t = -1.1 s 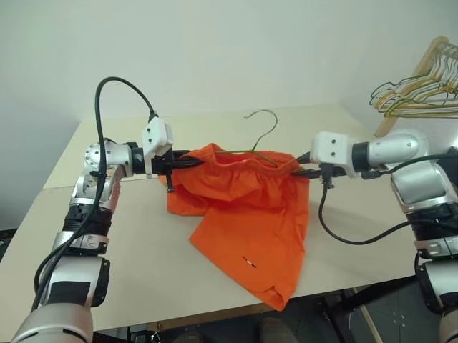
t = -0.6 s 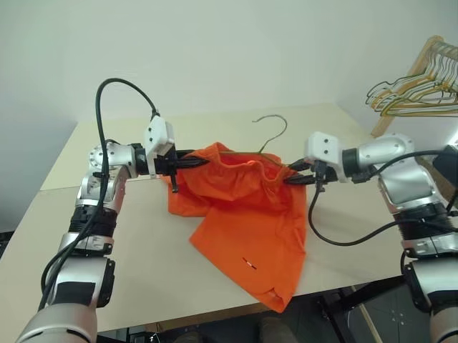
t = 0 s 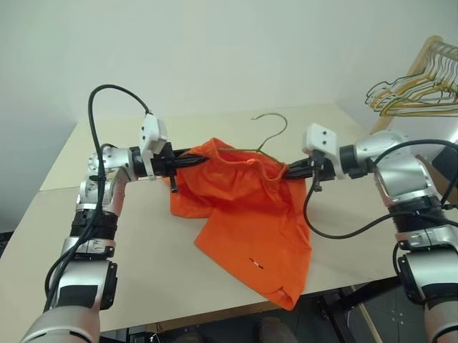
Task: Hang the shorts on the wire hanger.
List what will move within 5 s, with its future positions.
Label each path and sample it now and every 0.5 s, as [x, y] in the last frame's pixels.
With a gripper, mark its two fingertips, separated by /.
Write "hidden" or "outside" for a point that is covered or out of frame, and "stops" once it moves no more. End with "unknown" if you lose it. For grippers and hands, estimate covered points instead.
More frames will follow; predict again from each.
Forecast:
orange shorts: [253, 214] [256, 212] [259, 209] [270, 207] [326, 198] [404, 189] [410, 193] [411, 193] [412, 195] [416, 195] [413, 199]
wire hanger: [252, 152] [267, 146] [283, 140] [311, 136] [403, 155] hidden hidden hidden hidden hidden hidden
left gripper: [206, 152]/[209, 158] [201, 150]/[209, 165] [195, 148]/[208, 171] [196, 144]/[212, 179] [222, 147]/[240, 178] [245, 154]/[263, 186] [252, 155]/[271, 188] [251, 160]/[270, 192] [251, 166]/[267, 200] [254, 177]/[266, 212] [244, 175]/[258, 209]
right gripper: [283, 170]/[281, 176] [293, 172]/[291, 177] [303, 174]/[302, 178] [324, 177]/[323, 181] [385, 185]/[385, 189] outside outside outside outside outside outside

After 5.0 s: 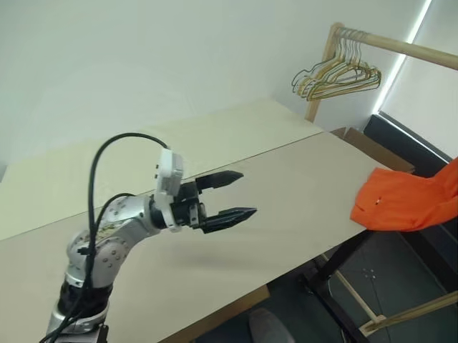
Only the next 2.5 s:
orange shorts: [413, 199] [419, 204] [420, 209] [419, 211] [417, 212] [414, 212]
left gripper: [244, 175]/[258, 209] [240, 175]/[254, 208] [244, 171]/[259, 208] [249, 168]/[264, 205] [243, 163]/[258, 197] [235, 159]/[251, 193]

